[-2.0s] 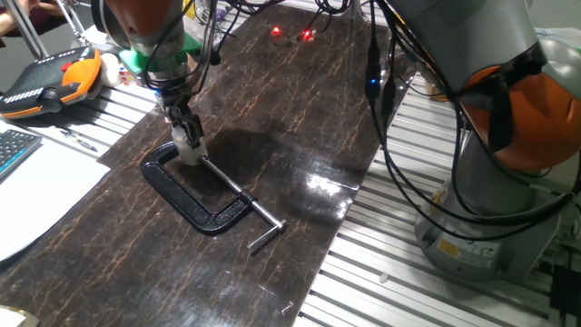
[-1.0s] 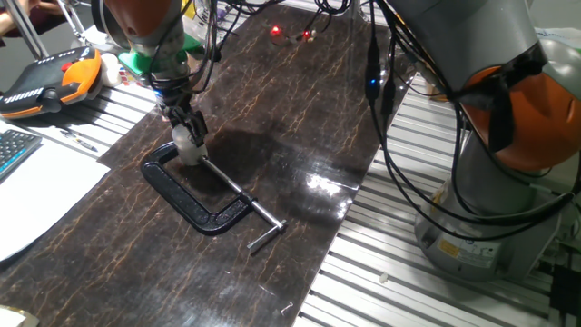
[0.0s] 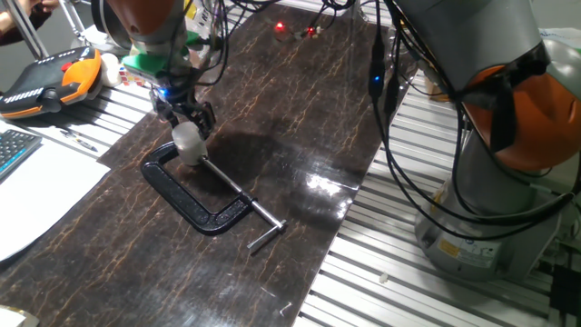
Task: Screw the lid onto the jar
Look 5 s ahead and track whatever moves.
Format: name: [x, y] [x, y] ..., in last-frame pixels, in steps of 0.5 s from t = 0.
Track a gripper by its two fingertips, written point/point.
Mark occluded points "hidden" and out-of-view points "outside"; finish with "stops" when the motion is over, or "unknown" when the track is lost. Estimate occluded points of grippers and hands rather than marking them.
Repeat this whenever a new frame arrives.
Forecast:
gripper: [206, 135]/[174, 125] [204, 134]/[171, 127] [205, 130]/[168, 129] [205, 128]/[167, 130] [204, 126]/[166, 132] [204, 124]/[165, 133] [202, 124]/[167, 137] [201, 123]/[169, 139] [199, 122]/[172, 141] [198, 121]/[176, 144] [196, 121]/[180, 146]

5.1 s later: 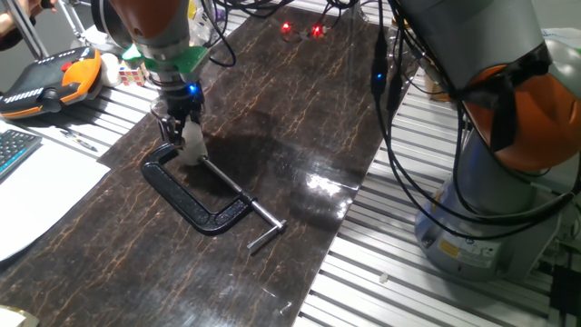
gripper: [195, 122]/[181, 146] [195, 122]/[182, 146] [195, 122]/[181, 146] [196, 122]/[180, 144] [198, 123]/[178, 143] [200, 125]/[175, 142] [202, 127]/[173, 141] [202, 127]/[173, 141] [203, 129]/[172, 139] stops

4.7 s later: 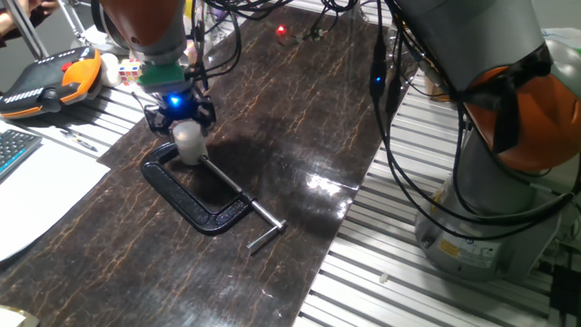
gripper: [203, 132]/[171, 136] [203, 133]/[171, 135] [203, 135]/[172, 133] [203, 137]/[173, 131] [203, 138]/[173, 130] [202, 140]/[174, 129] [200, 142]/[176, 127] stops

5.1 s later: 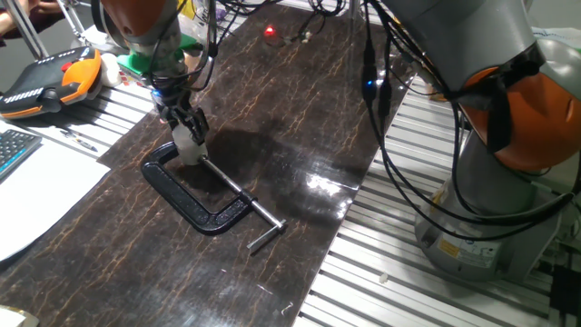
gripper: [199, 144]/[174, 126] [202, 142]/[172, 127] [203, 138]/[171, 129] [203, 135]/[168, 131] [203, 132]/[166, 133] [204, 129]/[165, 135] [204, 127]/[166, 136] [203, 126]/[168, 139] [202, 125]/[170, 141] [201, 124]/[173, 143] [199, 122]/[177, 145]

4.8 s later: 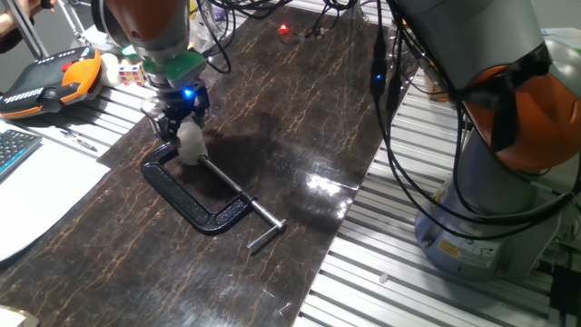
gripper: [200, 123]/[176, 144] [198, 122]/[179, 146] [197, 122]/[181, 146] [199, 123]/[179, 145] [200, 125]/[176, 143] [202, 127]/[174, 141] [203, 128]/[172, 139] [203, 131]/[172, 137] [203, 133]/[171, 135] [203, 135]/[171, 134] [203, 137]/[172, 132]

